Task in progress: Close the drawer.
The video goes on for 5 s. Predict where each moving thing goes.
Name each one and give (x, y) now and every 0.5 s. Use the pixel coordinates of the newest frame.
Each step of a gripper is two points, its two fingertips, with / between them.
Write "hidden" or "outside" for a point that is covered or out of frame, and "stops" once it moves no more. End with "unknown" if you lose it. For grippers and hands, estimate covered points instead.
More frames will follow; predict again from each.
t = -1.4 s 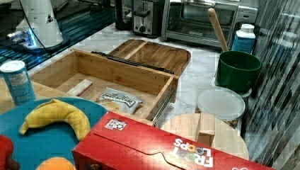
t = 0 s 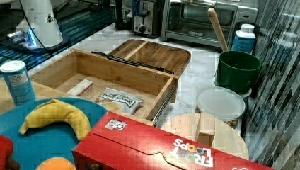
wooden drawer with black handle: (107, 88) (107, 88) (107, 88) (107, 88) (104, 91) (98, 96) (87, 107) (78, 116) (69, 123) (63, 129) (63, 129)
small white and red box: (80, 90) (80, 90) (80, 90) (80, 90) (77, 92) (74, 95) hidden hidden hidden hidden hidden
white snack bag: (119, 102) (119, 102) (119, 102) (119, 102) (116, 105) (113, 108) hidden hidden hidden hidden hidden
black robot gripper: outside (141, 28)/(143, 27) (139, 42)/(141, 41) (137, 55)/(139, 55) (131, 64)/(133, 63) (124, 72)/(127, 71) (116, 82)/(120, 82) (109, 90)/(112, 90) (101, 96)/(105, 97) (95, 101)/(99, 102) (95, 101)/(99, 102)

